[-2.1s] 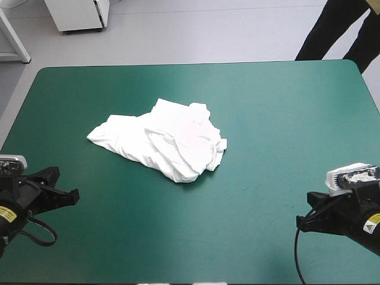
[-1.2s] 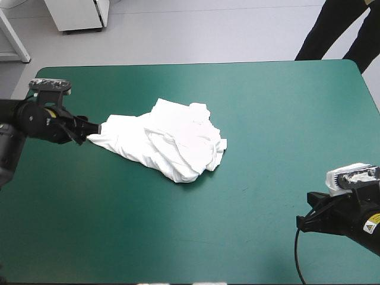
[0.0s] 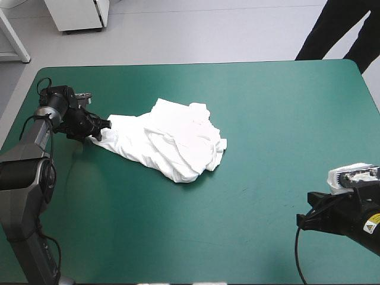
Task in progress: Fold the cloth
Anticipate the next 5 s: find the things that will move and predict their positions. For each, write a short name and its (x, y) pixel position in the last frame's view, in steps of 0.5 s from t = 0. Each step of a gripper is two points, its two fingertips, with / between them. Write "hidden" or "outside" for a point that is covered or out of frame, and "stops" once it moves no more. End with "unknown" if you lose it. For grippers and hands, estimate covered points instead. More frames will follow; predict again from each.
white T-shirt: (165, 138) (165, 138) (165, 138) (165, 138) (165, 138) (165, 138) (167, 139) (179, 125) (184, 121) (187, 120) (192, 136)
left gripper: (83, 142)/(100, 141) (92, 140)/(96, 140) (93, 140)/(96, 140) (94, 140)/(97, 140) (94, 140)/(97, 140) (96, 139)/(99, 139) (97, 138)/(100, 138) (91, 117)/(94, 118) (72, 93)/(76, 94) (50, 69)/(54, 71) (52, 78)/(56, 80)
right gripper: (308, 197)/(310, 193) (299, 166)/(321, 162) (251, 130)/(265, 126) (227, 135)/(241, 131) (220, 146)/(234, 142) (216, 148)/(223, 147) (219, 148)/(222, 146) (239, 119)/(242, 117) (269, 102)/(272, 99) (302, 90)/(305, 86) (313, 102)/(317, 98)

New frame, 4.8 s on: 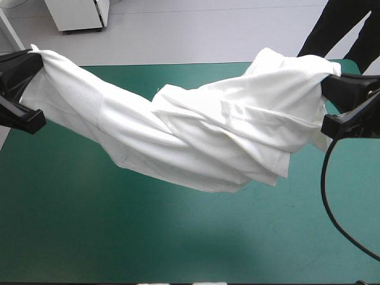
white T-shirt: (189, 120) (198, 163) (197, 184) (195, 170) (196, 167) stops
left gripper: (36, 55)/(40, 57) (80, 117)/(84, 119) (115, 145)/(117, 146) (127, 133)/(130, 134) (124, 123)/(135, 131) (111, 133)/(123, 139) (109, 149)/(122, 153) (107, 164)/(123, 166) (116, 165)/(122, 166) (119, 164)/(122, 164) (119, 164)/(122, 164)
right gripper: (322, 83)/(326, 78) (297, 136)/(300, 133) (269, 159)/(271, 157) (260, 137)/(262, 135) (261, 135)/(274, 133) (272, 130)/(290, 129) (278, 129)/(296, 127) (283, 129)/(300, 127) (285, 131)/(302, 128) (276, 152)/(293, 149) (264, 169)/(281, 167)

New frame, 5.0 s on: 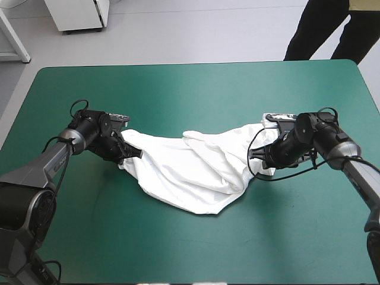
white T-shirt: (197, 166) (197, 166) (198, 159) (208, 102) (206, 116) (214, 162) (221, 188) (223, 188) (224, 180) (224, 174) (224, 174)
left gripper: (119, 164)/(122, 164) (119, 164)/(122, 164) (111, 130)/(114, 131) (51, 25)/(55, 27) (20, 4)/(24, 7) (64, 93)/(67, 95) (112, 145)/(115, 146) (125, 142)/(130, 144) (128, 133)/(137, 136) (129, 126)/(141, 131) (128, 126)/(140, 130)
right gripper: (264, 169)/(281, 167) (268, 174)/(274, 173) (272, 145)/(275, 144) (339, 46)/(343, 41) (365, 50)/(370, 44) (334, 113)/(338, 108) (292, 141)/(295, 138) (277, 140)/(284, 138) (272, 137)/(285, 135) (269, 134)/(287, 132) (274, 131)/(292, 130)

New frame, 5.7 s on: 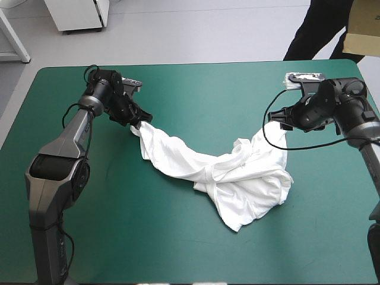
white T-shirt: (224, 174) (224, 174) (224, 174) (224, 174) (224, 174) (224, 174) (223, 156) (222, 134) (220, 112) (208, 111) (204, 134)
left gripper: (126, 126)/(140, 129) (134, 131)/(140, 132) (137, 131)/(140, 131) (137, 131)/(140, 131) (137, 131)/(140, 131) (137, 131)/(140, 131) (117, 95)/(121, 96) (93, 52)/(97, 54) (69, 9)/(73, 12) (17, 0)/(20, 0) (33, 6)/(35, 7)
right gripper: (281, 128)/(299, 127) (279, 130)/(297, 130) (261, 162)/(277, 162) (235, 212)/(247, 213) (230, 230)/(241, 231) (235, 231)/(239, 230) (259, 177)/(263, 175) (288, 112)/(292, 109) (317, 47)/(321, 42) (366, 1)/(369, 0) (350, 13)/(352, 12)

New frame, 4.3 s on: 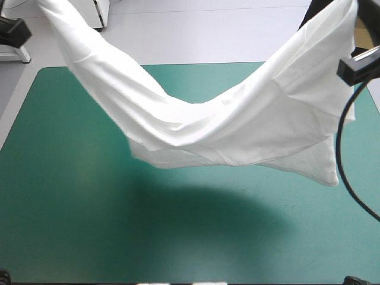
white T-shirt: (217, 101) (195, 126) (217, 146) (220, 151) stops
left gripper: (28, 0)/(33, 0) (4, 1)/(4, 1) (80, 15)/(84, 18) (136, 68)/(140, 69) (139, 91)/(146, 92) (129, 102)/(145, 105) (124, 139)/(141, 142) (121, 176)/(139, 180) (123, 196)/(143, 199) (126, 200)/(144, 201) (130, 202)/(143, 203)
right gripper: (356, 1)/(361, 0) (376, 2)/(377, 1) (309, 33)/(313, 29) (293, 91)/(296, 90) (286, 109)/(294, 109) (290, 107)/(309, 109) (304, 126)/(323, 126) (316, 139)/(335, 138) (321, 142)/(340, 141) stops

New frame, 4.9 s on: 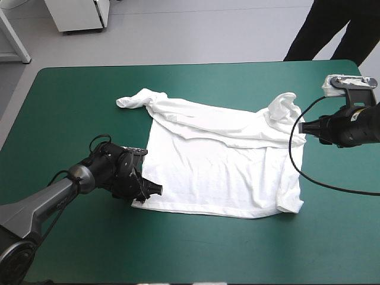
white T-shirt: (218, 153) (218, 153) (218, 153) (218, 153) (218, 153) (221, 147) (229, 123) (216, 104) (203, 103) (208, 103) (206, 64)
left gripper: (128, 202)/(144, 203) (139, 202)/(142, 202) (139, 202)/(142, 202) (139, 202)/(142, 202) (139, 202)/(142, 202) (136, 176)/(139, 176) (113, 77)/(116, 79) (42, 3)/(46, 7) (9, 0)/(10, 0) (46, 0)/(51, 0) (83, 0)/(87, 0)
right gripper: (321, 142)/(340, 141) (318, 149)/(337, 148) (298, 200)/(317, 200) (291, 203)/(309, 203) (289, 207)/(300, 206) (294, 184)/(298, 183) (319, 88)/(322, 85) (379, 15)/(379, 10) (379, 0)/(379, 0) (365, 0)/(366, 0) (323, 0)/(327, 0)

